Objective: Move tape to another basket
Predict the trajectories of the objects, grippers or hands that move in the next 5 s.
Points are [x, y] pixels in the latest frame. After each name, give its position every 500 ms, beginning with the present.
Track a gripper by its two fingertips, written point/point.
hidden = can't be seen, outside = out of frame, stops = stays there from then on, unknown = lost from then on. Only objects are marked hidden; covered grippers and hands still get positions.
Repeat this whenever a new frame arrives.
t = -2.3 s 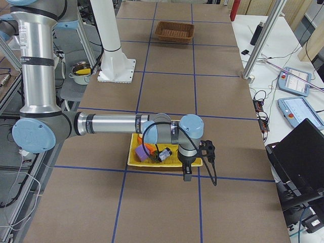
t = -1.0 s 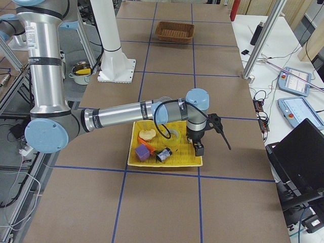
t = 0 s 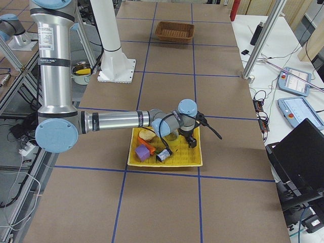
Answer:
yellow tape roll: [171, 136] [171, 136] [171, 136] [171, 136] [175, 132] [185, 121] [192, 102] [197, 76] [202, 51] [202, 43] [201, 35]
robot's left gripper: outside outside/[176, 0] outside/[176, 0] outside/[176, 0] outside/[176, 0] outside outside outside outside outside/[190, 0] [201, 6]/[195, 7]
robot's right gripper: [181, 134]/[190, 146] [176, 136]/[185, 147] [173, 137]/[181, 147] [175, 140]/[178, 143] [179, 134]/[181, 137] [191, 124]/[193, 127] [205, 100]/[207, 102] [206, 74]/[208, 76] [204, 55]/[205, 57] [203, 43]/[204, 45] [203, 37]/[203, 39]

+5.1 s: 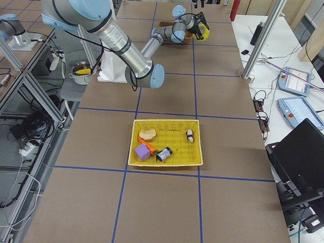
yellow tape roll: [201, 32] [200, 31] [199, 30] [198, 29] [197, 28] [195, 27] [194, 26] [193, 26] [192, 25] [191, 23] [186, 20]
robot's left gripper: [202, 8]/[196, 9] [203, 15]/[197, 15] [202, 18]/[197, 17] [200, 20]/[194, 19] [200, 21]/[194, 19] [199, 22]/[193, 21] [197, 24]/[193, 23] [197, 24]/[194, 24] [196, 24]/[194, 23] [194, 22]/[194, 20] [189, 19]/[189, 17]
robot's right gripper: [202, 37]/[203, 39] [201, 36]/[202, 38] [201, 35]/[202, 37] [198, 33]/[199, 35] [196, 30]/[197, 33] [196, 29]/[197, 32] [193, 27]/[196, 34] [185, 32]/[189, 43] [198, 47]/[202, 57] [212, 70]/[217, 79] [215, 101]/[222, 112]

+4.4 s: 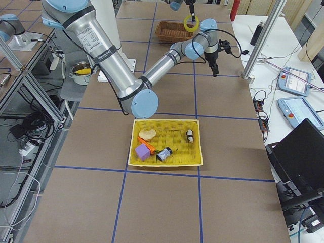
yellow tape roll: [191, 23] [187, 21] [186, 21] [185, 22] [185, 23] [183, 26] [182, 29] [183, 29] [182, 31] [182, 33] [181, 34]
robot's left gripper: [194, 22]/[194, 21] [190, 19]/[190, 18] [184, 19]/[184, 18] [183, 22]/[183, 21] [186, 22]/[187, 20] [185, 24]/[185, 22] [184, 24]/[184, 22] [185, 23]/[184, 20] [184, 25]/[184, 22] [186, 22]/[185, 19] [196, 10]/[193, 10]
robot's right gripper: [210, 66]/[215, 75] [215, 96]/[222, 108] [207, 126]/[213, 140] [198, 143]/[206, 160] [196, 146]/[204, 163] stops

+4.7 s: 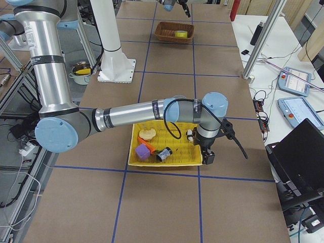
robot's left gripper: [190, 18]/[188, 16] [199, 3]/[196, 6] outside outside/[186, 0] outside/[179, 3] outside/[178, 2] outside stops
robot's right gripper: [196, 145]/[204, 162] [196, 146]/[204, 163] [195, 147]/[202, 164] [194, 148]/[201, 166] [190, 152]/[197, 169] [188, 153]/[194, 171] [185, 156]/[191, 174] [180, 160]/[185, 179] [178, 163]/[181, 182] [176, 164]/[180, 182] [175, 165]/[179, 184]

